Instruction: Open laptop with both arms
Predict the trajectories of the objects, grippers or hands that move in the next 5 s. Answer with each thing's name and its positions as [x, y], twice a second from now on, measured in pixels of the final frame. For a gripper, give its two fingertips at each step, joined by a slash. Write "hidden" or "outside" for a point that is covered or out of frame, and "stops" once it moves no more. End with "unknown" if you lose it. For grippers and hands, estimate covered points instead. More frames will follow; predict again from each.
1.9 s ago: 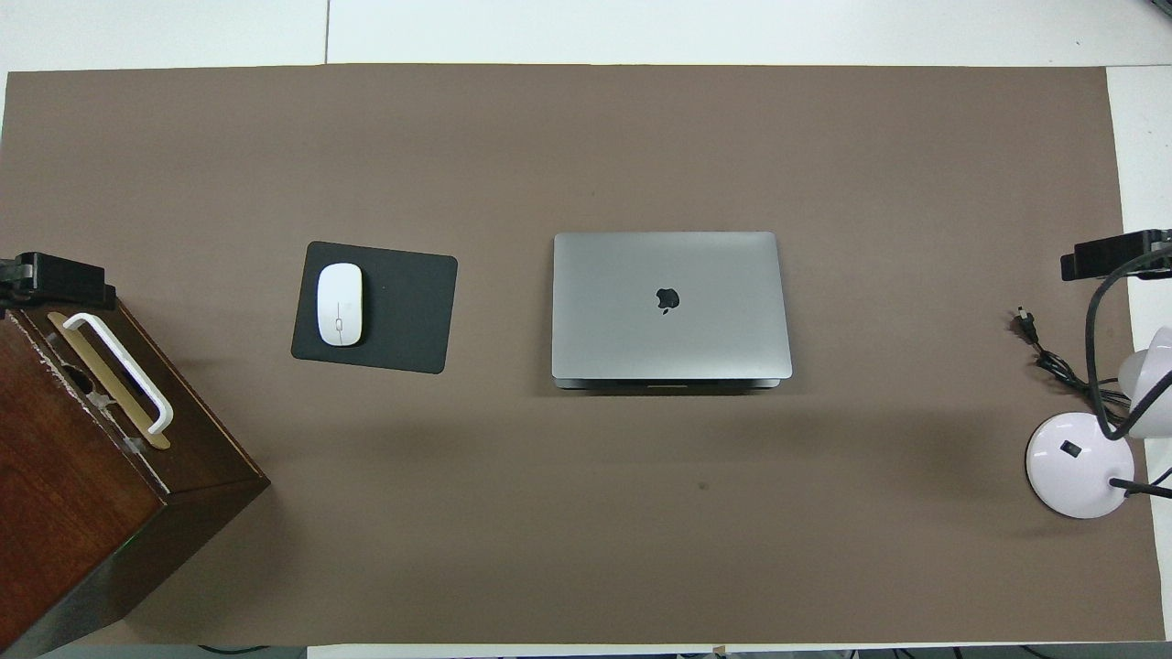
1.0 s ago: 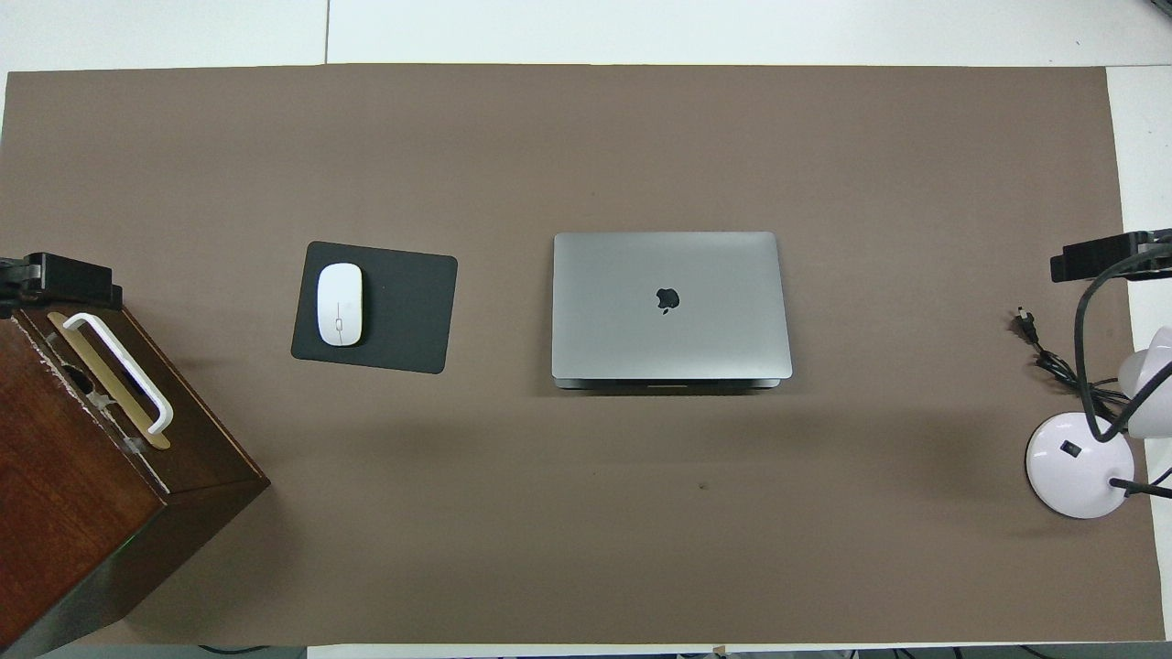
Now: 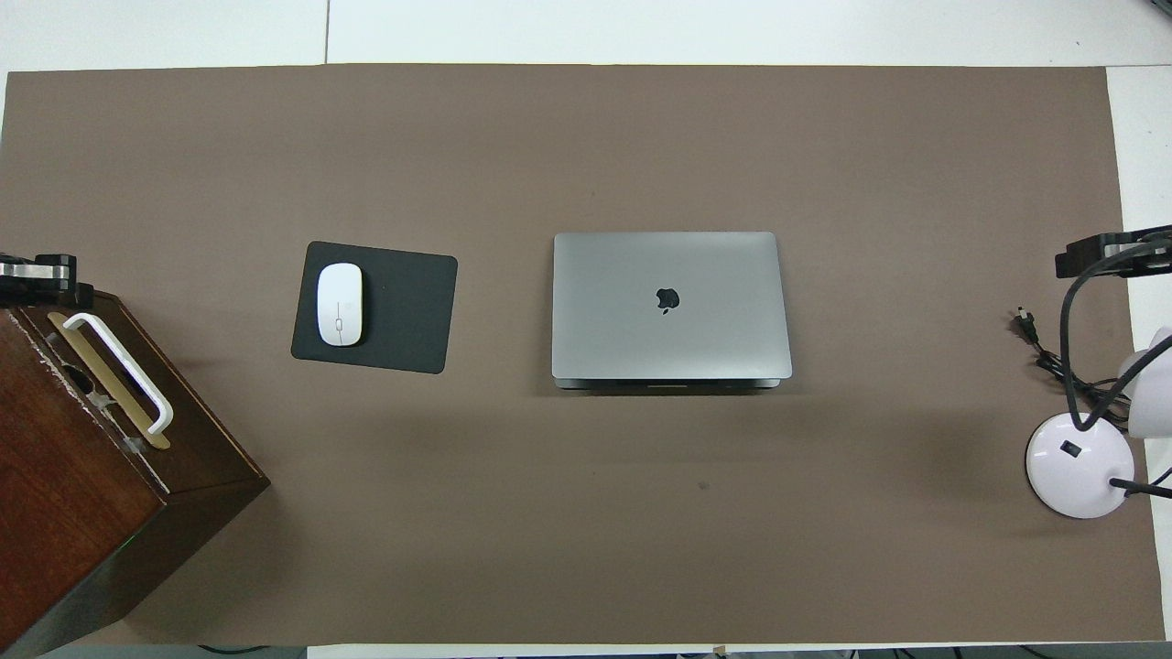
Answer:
robot's left gripper: [80, 295]/[79, 295] [160, 287]/[159, 287] [269, 310]/[268, 310] [333, 342]/[332, 342] [396, 369]/[395, 368] [450, 378]/[449, 378] [495, 375]/[495, 375] [509, 384]/[509, 384] [526, 399]/[525, 398] [544, 389]/[544, 389] [553, 378]/[552, 378]
robot's right gripper: [1118, 262]/[1063, 264] [1128, 263]/[1049, 266] [1098, 260]/[1008, 263] [1020, 282]/[945, 273] [958, 288]/[898, 270] [886, 302]/[836, 278] [847, 336]/[797, 316] [804, 375]/[765, 352] [737, 418]/[705, 389] [729, 427]/[708, 385] [721, 429]/[698, 384]

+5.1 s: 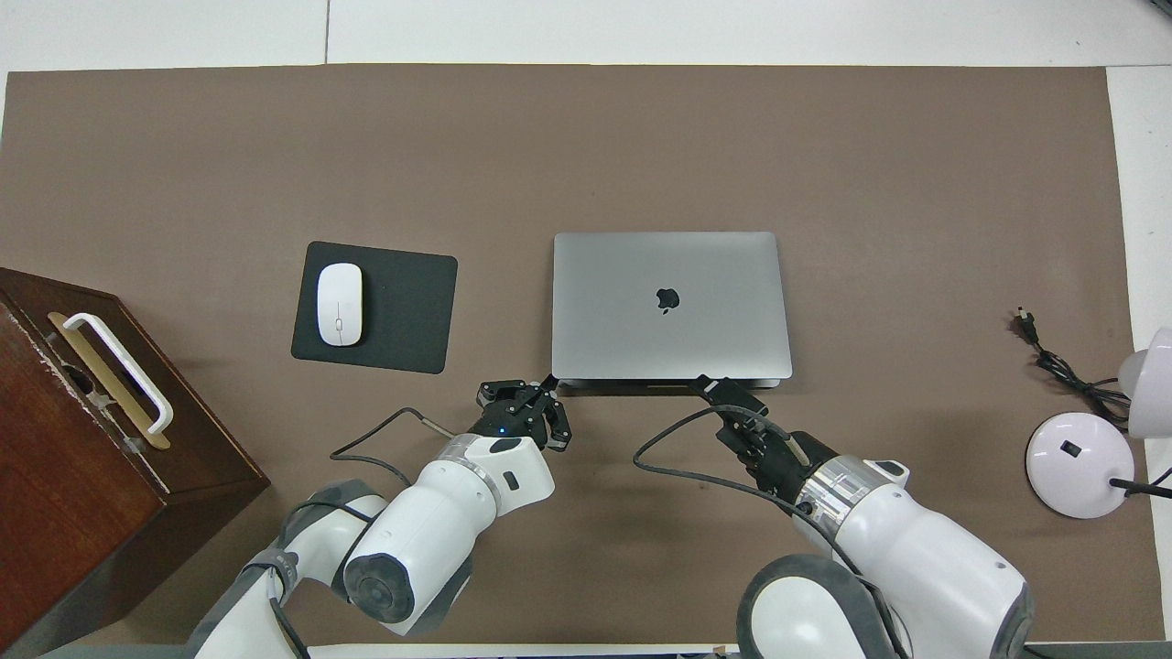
robot's right gripper: [720, 428]/[696, 383] [713, 421]/[688, 375] [709, 408]/[685, 360] [712, 401]/[688, 352] [708, 397]/[684, 348] [705, 391]/[681, 342] [700, 383]/[676, 334] [696, 375]/[672, 325] [688, 361]/[664, 311] [679, 348]/[656, 298] [669, 329]/[646, 277]

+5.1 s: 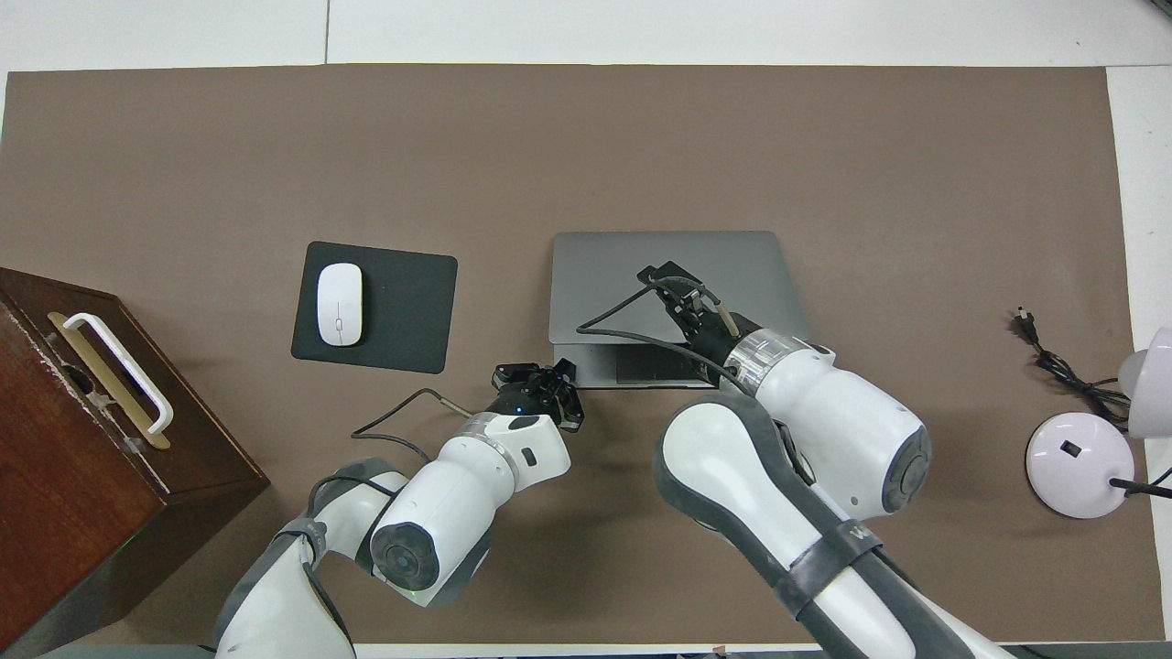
robot's left gripper: [565, 361]/[565, 361] [565, 361]/[565, 361] [565, 361]/[565, 361] [565, 361]/[565, 361] [565, 361]/[565, 361] [566, 361]/[566, 360] [568, 359]/[567, 359] [568, 359]/[567, 359] [568, 359]/[567, 359] [586, 349]/[585, 349] [590, 336]/[590, 336]
robot's right gripper: [667, 325]/[644, 273] [655, 300]/[632, 246] [652, 257]/[633, 198] [650, 232]/[633, 171] [651, 196]/[637, 131] [665, 159]/[654, 88] [664, 145]/[654, 72] [681, 101]/[662, 23] [772, 78]/outside [898, 80]/[829, 23] [1016, 116]/[915, 109]

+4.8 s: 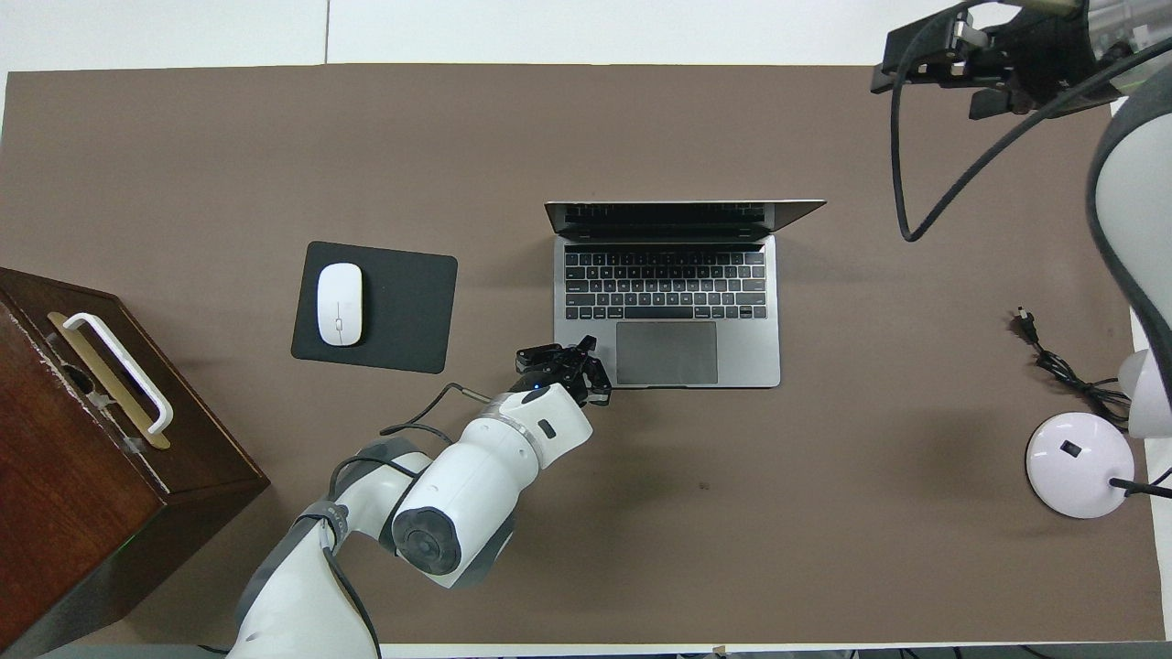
robot's left gripper: [591, 338]/[591, 338] [567, 327]/[566, 327] [534, 296]/[533, 296] [464, 273]/[463, 273] [341, 278]/[340, 278] [230, 312]/[229, 312] [150, 319]/[146, 319] [141, 319]/[63, 317] [101, 299]/[2, 300] [52, 295]/outside [67, 285]/outside
robot's right gripper: [975, 104]/[883, 82] [1158, 139]/[1042, 145] outside/[1074, 262] outside/[1069, 293] [1161, 282]/[1049, 289] stops

